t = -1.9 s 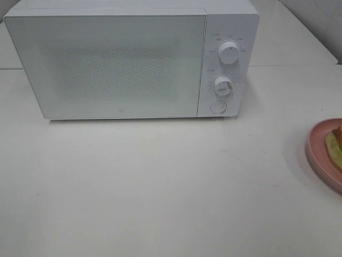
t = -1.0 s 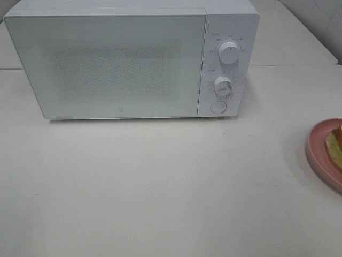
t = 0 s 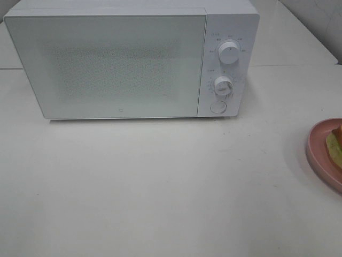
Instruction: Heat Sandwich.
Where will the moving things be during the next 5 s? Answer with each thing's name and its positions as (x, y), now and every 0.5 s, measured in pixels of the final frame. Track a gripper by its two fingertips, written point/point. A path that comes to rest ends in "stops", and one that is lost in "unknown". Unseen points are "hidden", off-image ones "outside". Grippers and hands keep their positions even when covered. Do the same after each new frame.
black robot gripper: outside outside outside (309, 58)/(313, 56) (260, 84)/(265, 81) (237, 120)/(241, 118) (238, 123)/(242, 123) (248, 116)/(252, 117) (253, 119)/(254, 123) (249, 127)/(250, 131) (240, 123)/(240, 127)

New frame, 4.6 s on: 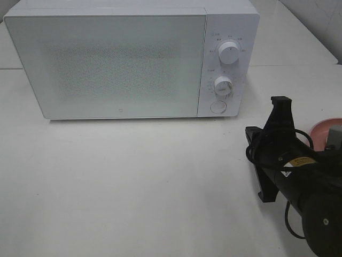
white microwave door: (110, 66) (110, 66) (110, 66) (110, 66) (110, 66) (110, 67) (105, 77) (79, 107) (62, 120) (58, 123) (58, 123)
black robot gripper: (248, 128)/(249, 133) (237, 121)/(238, 125) (227, 114)/(228, 118) (218, 108)/(219, 111) (217, 105)/(218, 109) (217, 104)/(218, 108) (217, 103)/(217, 107) (217, 103)/(217, 107) (217, 103)/(217, 107) (216, 107)/(217, 110) (215, 115)/(216, 119)

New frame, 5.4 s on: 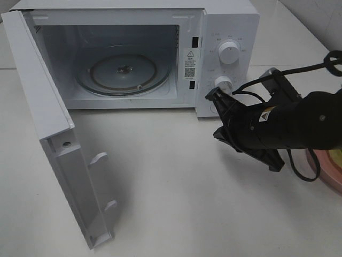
black robot gripper: (215, 132)/(217, 135) (229, 166)/(231, 169) (262, 160)/(269, 160) (295, 154)/(308, 151) (300, 163)/(320, 152) (298, 171)/(324, 157) (296, 176)/(327, 163) (294, 181)/(330, 169) (301, 179)/(326, 170) (311, 175)/(319, 169) (311, 175)/(319, 169)

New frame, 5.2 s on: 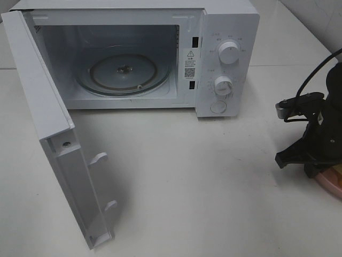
pink plate with sandwich: (340, 161) (341, 161) (341, 153) (340, 148) (336, 143) (321, 144) (289, 151) (254, 154) (223, 150) (194, 145) (190, 127)
black robot gripper: (311, 175)/(319, 169) (315, 178)/(322, 172) (320, 172)/(326, 165) (318, 172)/(325, 165) (316, 171)/(322, 164) (309, 174)/(313, 166) (289, 190)/(290, 180) (266, 198)/(266, 186) (247, 193)/(245, 182) (228, 184)/(225, 174) (229, 161)/(226, 150)

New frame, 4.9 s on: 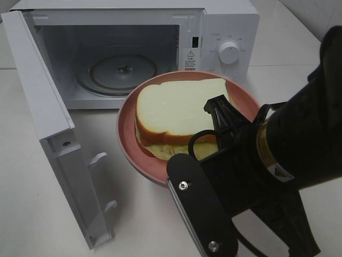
pink plate with sandwich: (190, 128) (190, 122) (196, 120) (184, 122) (166, 116) (151, 110) (139, 101) (134, 95) (131, 83) (125, 74) (121, 67)
black robot gripper: (229, 163)/(226, 153) (232, 150)/(229, 140) (238, 145)/(235, 136) (224, 146)/(221, 137) (202, 140)/(200, 132) (181, 135)/(179, 126) (162, 125)/(160, 117) (149, 119)/(148, 112) (140, 106)/(139, 99) (130, 97)/(129, 91) (123, 90)/(122, 84)

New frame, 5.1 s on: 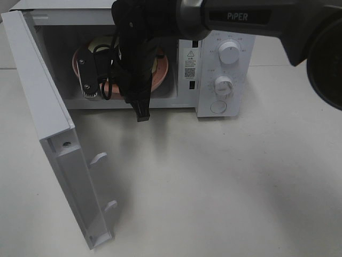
pink plate with sandwich: (120, 66) (124, 66) (127, 66) (127, 73) stops
black robot gripper: (122, 89)/(121, 83) (127, 88)/(126, 82) (132, 87)/(132, 81) (134, 92)/(133, 86) (134, 95)/(132, 81) (136, 97)/(133, 77) (138, 105)/(137, 75) (147, 112)/(148, 79) (175, 122)/(185, 91) (204, 134)/(223, 104) (229, 143)/(256, 115)

